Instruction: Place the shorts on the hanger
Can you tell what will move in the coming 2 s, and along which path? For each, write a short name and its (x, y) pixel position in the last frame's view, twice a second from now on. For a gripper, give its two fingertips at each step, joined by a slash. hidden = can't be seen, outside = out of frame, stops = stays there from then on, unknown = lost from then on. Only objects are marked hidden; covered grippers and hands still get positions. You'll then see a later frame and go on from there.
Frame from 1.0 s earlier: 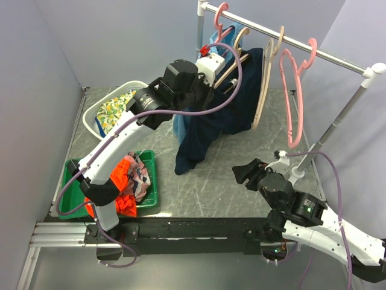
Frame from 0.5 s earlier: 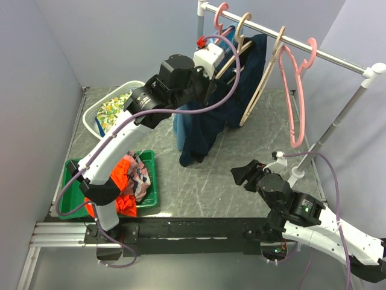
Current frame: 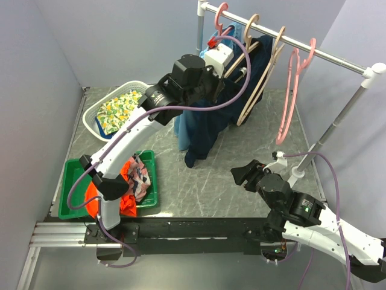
robot's left gripper: (222, 83)/(224, 84) (223, 82)/(230, 87) (195, 57)/(220, 72) (161, 106)/(182, 117) (155, 166)/(173, 169)
robot's right gripper: (231, 168)/(243, 172) (231, 168)/(243, 172) (231, 169)/(242, 173) (225, 167)/(241, 172) (220, 169)/(237, 173)

